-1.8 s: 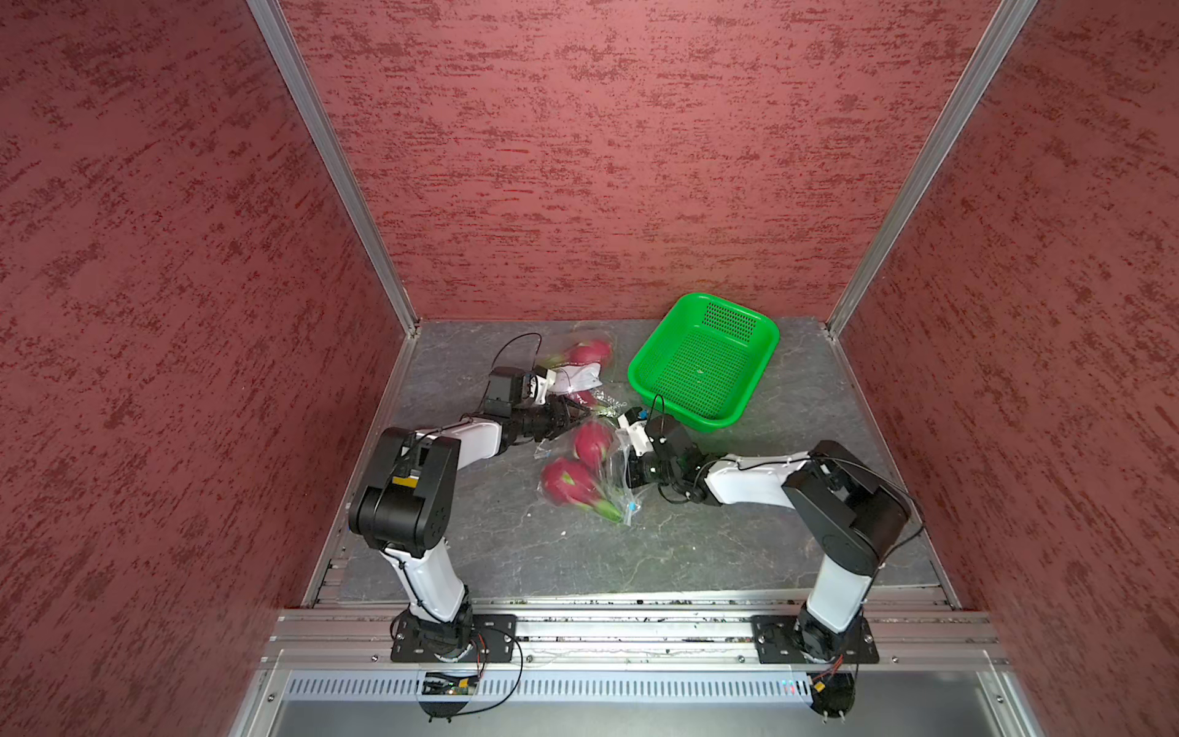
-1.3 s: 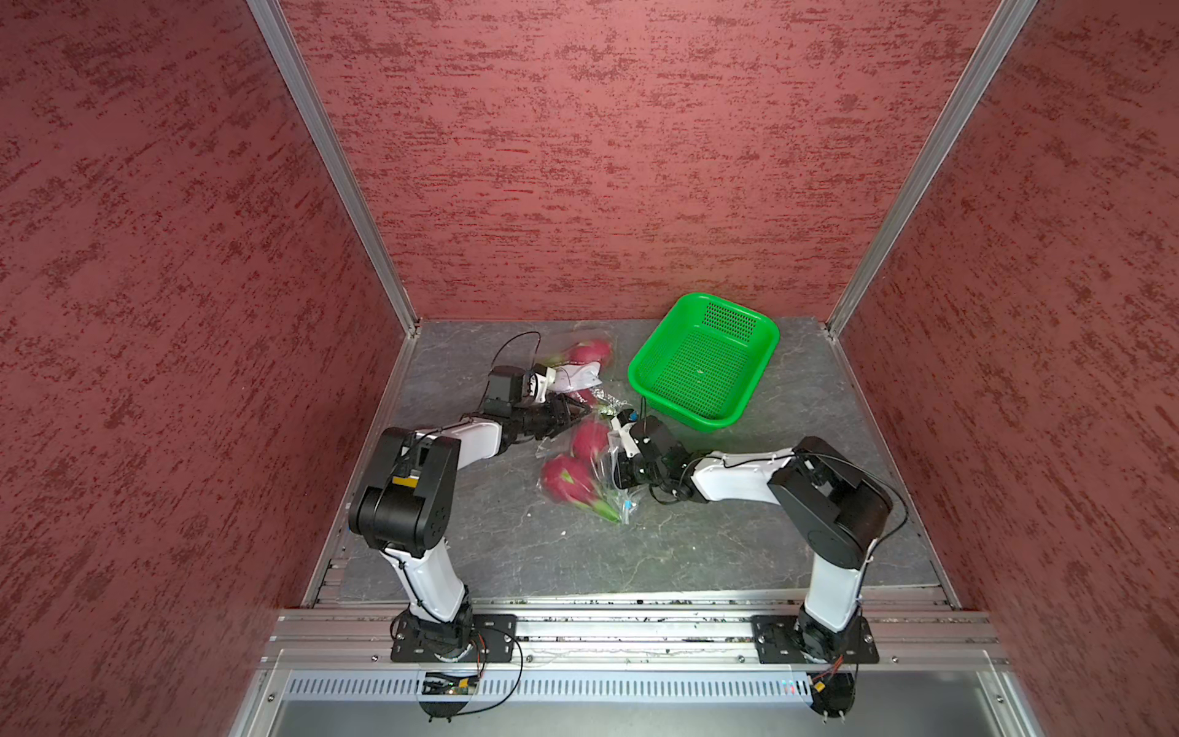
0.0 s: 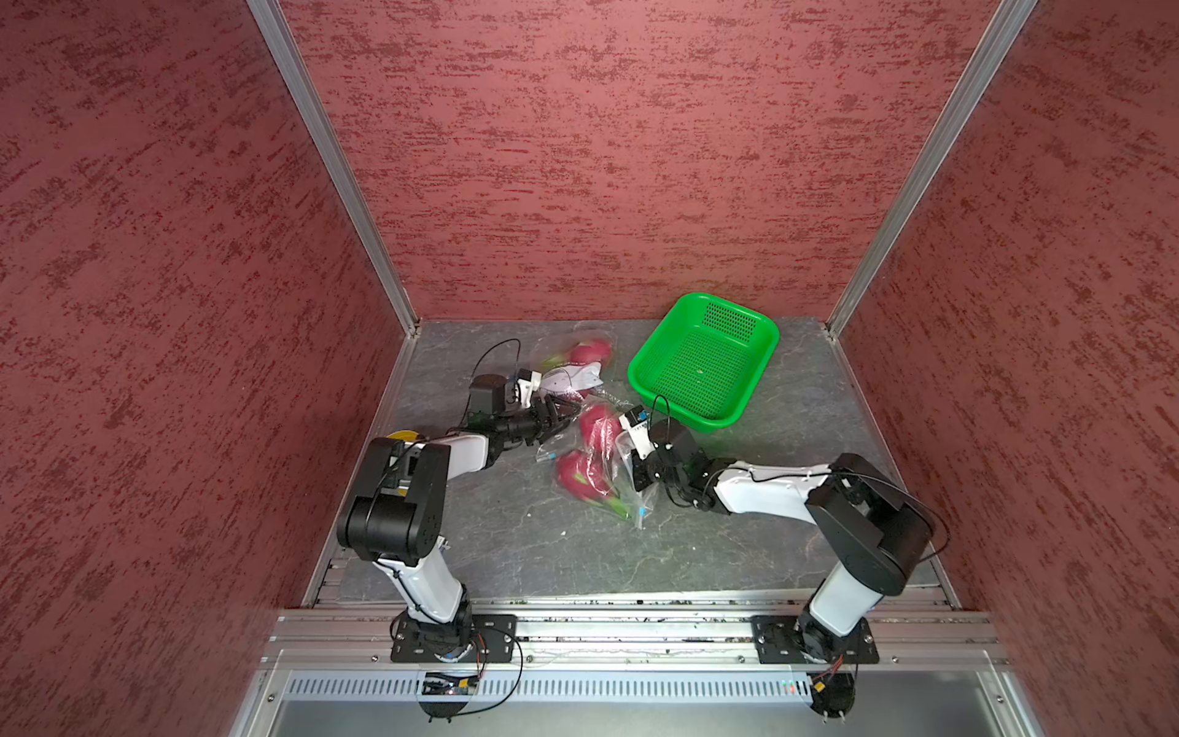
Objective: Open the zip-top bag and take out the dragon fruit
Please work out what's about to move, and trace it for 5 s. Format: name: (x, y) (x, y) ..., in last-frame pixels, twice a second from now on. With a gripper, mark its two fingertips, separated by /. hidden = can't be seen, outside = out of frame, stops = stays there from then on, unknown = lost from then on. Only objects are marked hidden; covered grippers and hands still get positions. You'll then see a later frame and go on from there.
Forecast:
pink dragon fruit: (584, 477) (586, 474) (588, 472) (583, 471) (582, 470) (567, 472) stops
robot's left gripper: (570, 421)/(580, 409) (580, 410)/(588, 398) (586, 401)/(586, 401) (565, 397)/(565, 397) (562, 399)/(562, 399) (561, 400)/(561, 400) (569, 402)/(569, 402) (568, 402)/(568, 402) (565, 398)/(565, 398) (554, 400)/(554, 400) (552, 406)/(552, 406)
robot's right gripper: (616, 459)/(621, 456) (617, 457)/(622, 454) (618, 457)/(623, 455) (617, 455)/(622, 452) (621, 461)/(627, 457) (625, 483)/(633, 480) (612, 470)/(627, 467) (600, 474)/(619, 473) (591, 463)/(611, 463) (606, 463)/(616, 463) (613, 466)/(621, 465)

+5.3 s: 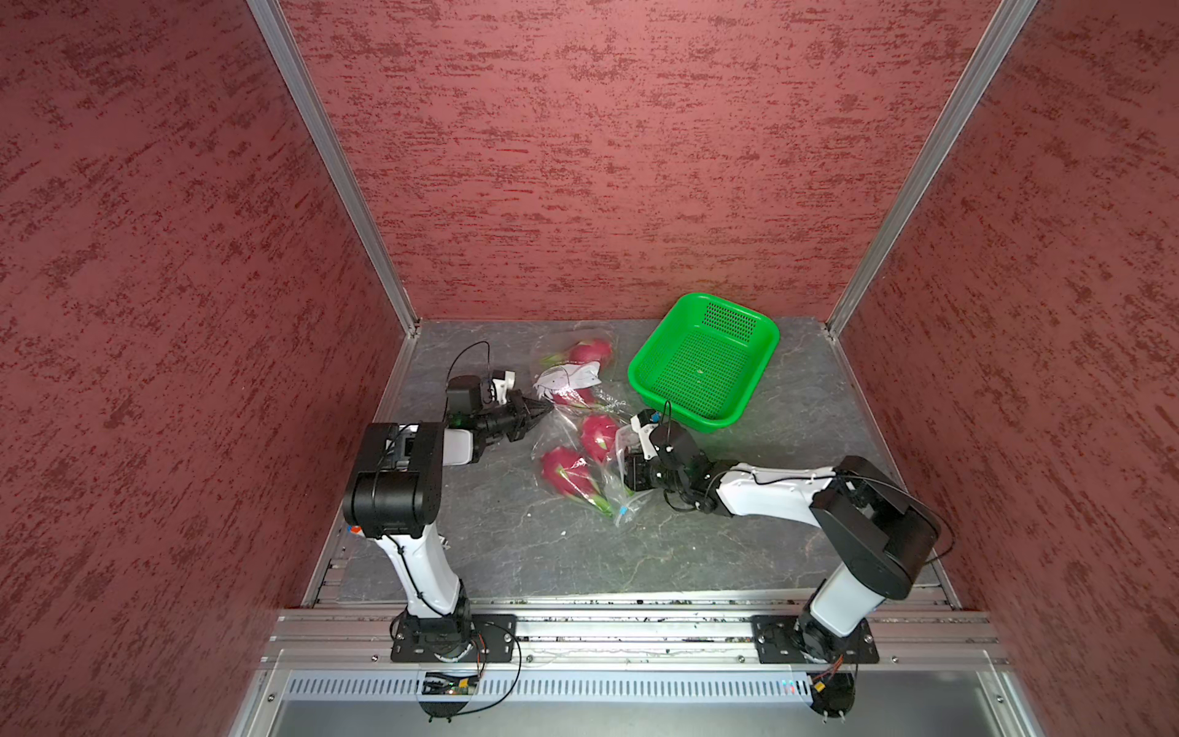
clear zip-top bag: (591, 459) (593, 459) (588, 457) (595, 455) (599, 456) (603, 457) (612, 450) (620, 442) (621, 433) (628, 424) (628, 424)
pink dragon fruit: (599, 439) (601, 437) (606, 450) (615, 451) (625, 451) (635, 451) (660, 443) (687, 430) (709, 411) (719, 370) (716, 332)
pink dragon fruit: (567, 474) (573, 474) (566, 470) (564, 468) (564, 467) (564, 466) (567, 465) (571, 461) (578, 455) stops
robot's right gripper: (615, 467)/(625, 466) (622, 462)/(630, 461) (624, 475)/(628, 475) (635, 479)/(636, 479) (648, 480)/(649, 480) (655, 482)/(655, 482) (679, 473)/(680, 473) (702, 463)/(702, 463) (715, 449)/(716, 449) (722, 401)/(722, 401) (711, 356)/(712, 356)

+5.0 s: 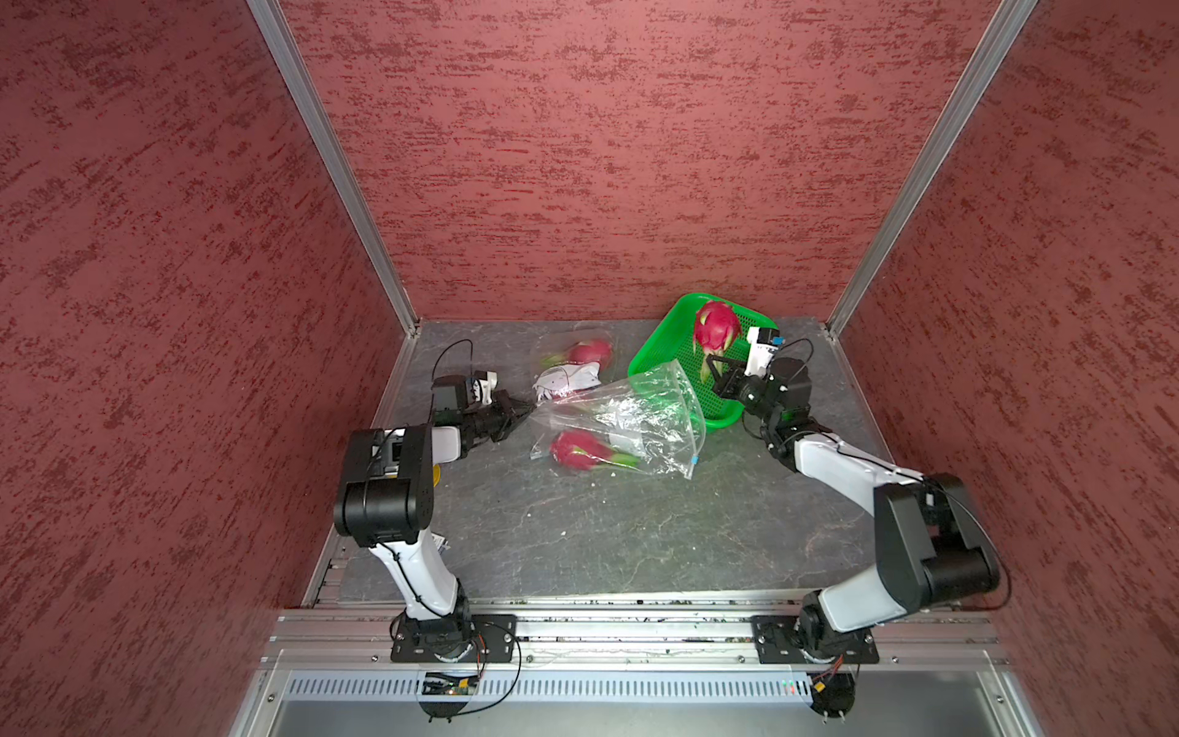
robot's left gripper: (535, 406)/(535, 406) (537, 404)/(537, 404) (539, 404)/(539, 404) (534, 401)/(542, 388) (554, 439)/(566, 427) (566, 463)/(579, 451) (560, 449)/(572, 438) (561, 443)/(573, 432) (560, 445)/(573, 434) (555, 439)/(565, 428) (551, 430)/(565, 420)
robot's right gripper: (712, 357)/(713, 358) (701, 349)/(701, 349) (691, 337)/(698, 343) (706, 341)/(722, 350) (715, 395)/(723, 398) (711, 432)/(713, 433) (682, 438)/(683, 438) (643, 459)/(645, 459) (615, 458)/(618, 458) (630, 452)/(637, 452) (602, 451)/(610, 451)

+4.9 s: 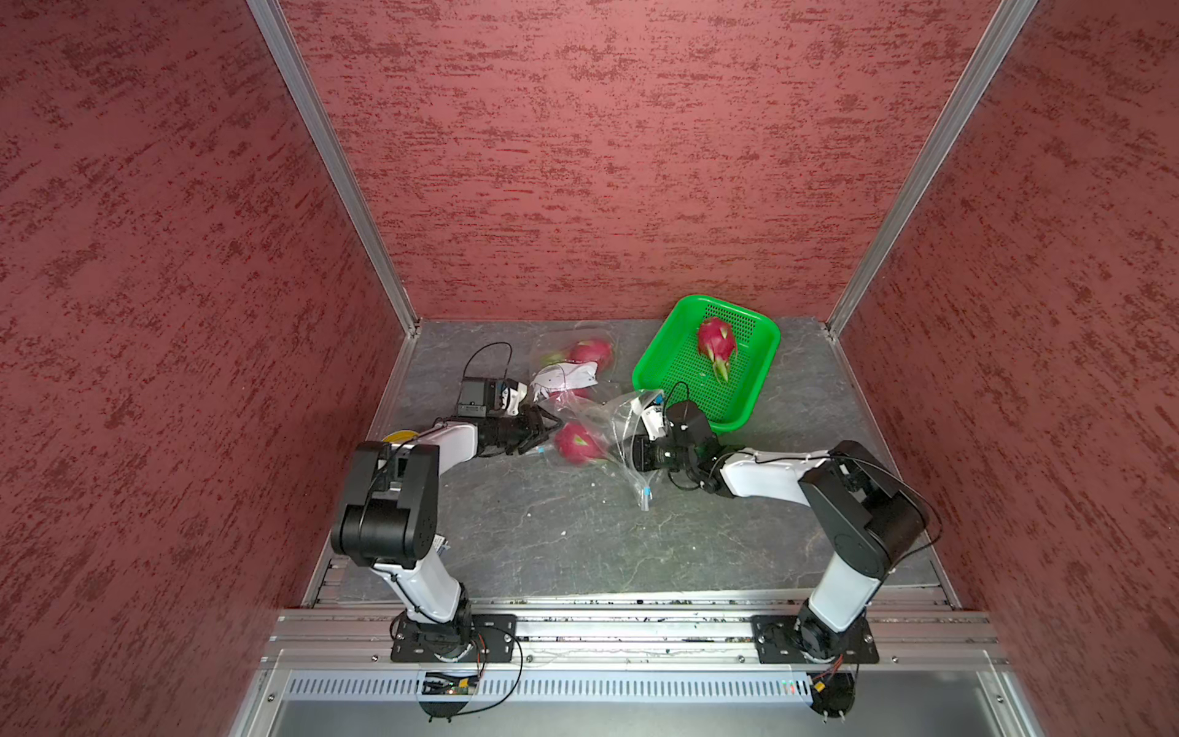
clear zip-top bag: (608, 435) (610, 437) (608, 437) (610, 437) (611, 437) (610, 429) (611, 431) (596, 439) (589, 440) (585, 437) (580, 434)
robot's left gripper: (551, 435)/(563, 424) (570, 432)/(587, 425) (559, 418)/(582, 414) (588, 433)/(610, 427) (613, 432)/(614, 432) (618, 428)/(618, 428) (615, 434)/(616, 434) (609, 429)/(610, 428) (594, 425)/(599, 422) (550, 453)/(558, 447) (548, 441)/(556, 435)
robot's right gripper: (608, 452)/(616, 451) (599, 447)/(605, 446) (610, 441)/(617, 441) (611, 441)/(618, 440) (611, 439)/(617, 439) (608, 430)/(613, 429) (617, 422)/(620, 422) (602, 454)/(603, 454) (594, 455)/(600, 451) (590, 462)/(600, 454) (586, 459)/(595, 450)

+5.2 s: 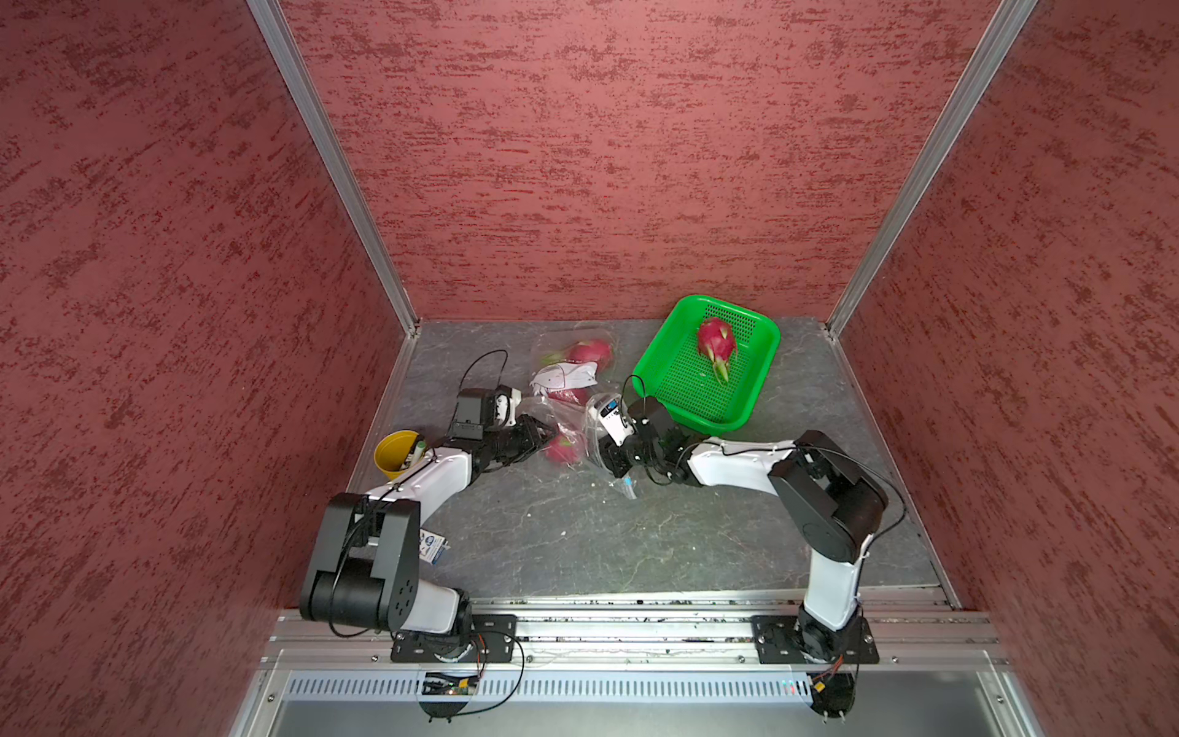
clear zip-top bag: (578, 433) (575, 433) (571, 429) (576, 426) (581, 423) (584, 421) (587, 420) (577, 405) (578, 402) (581, 405) (596, 400)
pink dragon fruit: (562, 444) (562, 439) (560, 435) (567, 427) (575, 419) (580, 416) (585, 416) (605, 409) (630, 401) (648, 392) (668, 348)
robot's left gripper: (549, 438)/(556, 433) (549, 435)/(556, 430) (549, 430)/(556, 424) (546, 419)/(556, 411) (526, 399)/(541, 386) (527, 409)/(543, 394) (543, 394)/(543, 394) (503, 368)/(503, 368) (494, 372)/(494, 372) (512, 382)/(512, 382) (522, 385)/(522, 385)
robot's right gripper: (585, 457)/(596, 446) (583, 459)/(596, 445) (582, 458)/(592, 447) (589, 453)/(590, 452) (598, 448)/(599, 447) (605, 449)/(606, 448) (606, 444)/(607, 444) (621, 442)/(622, 442) (638, 437)/(639, 436) (649, 430)/(650, 429) (662, 385)/(662, 385)

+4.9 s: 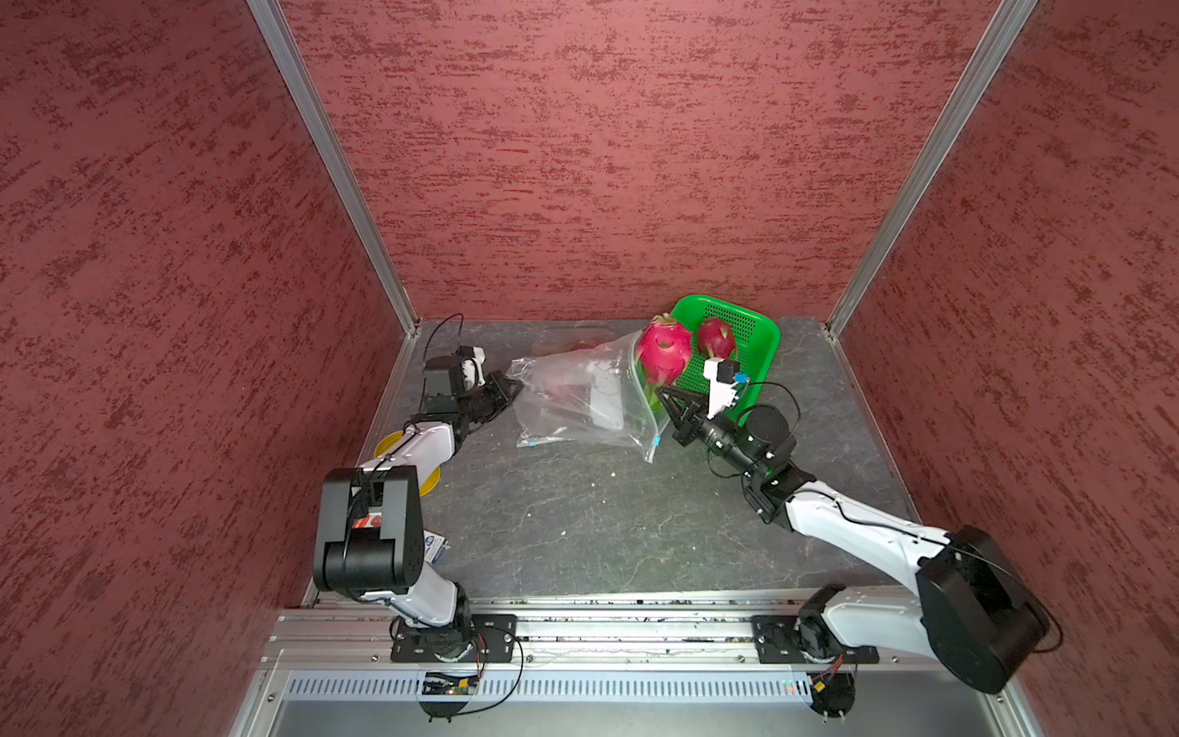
clear zip-top bag: (595, 394) (598, 431) (589, 447) (589, 450) (589, 449) (577, 434) (552, 401) (507, 373) (482, 370) stops
pink dragon fruit: (665, 352) (688, 324) (694, 314) (687, 331) (687, 340) (688, 349) stops
robot's left gripper: (523, 385)/(523, 385) (523, 396)/(523, 396) (517, 399)/(517, 399) (517, 403)/(517, 403) (516, 402)/(516, 402) (514, 400)/(514, 400) (491, 366)/(491, 366) (431, 328)/(431, 328) (411, 319)/(421, 313) (396, 325)/(429, 302) (433, 352)/(451, 321)
robot's right gripper: (660, 387)/(661, 387) (683, 350)/(683, 350) (687, 347)/(688, 347) (684, 358)/(685, 358) (687, 360)/(690, 361) (687, 355)/(698, 361) (701, 343)/(723, 351) (705, 369)/(734, 380) (703, 378)/(732, 389) (656, 400)/(681, 404) (616, 428)/(639, 430)

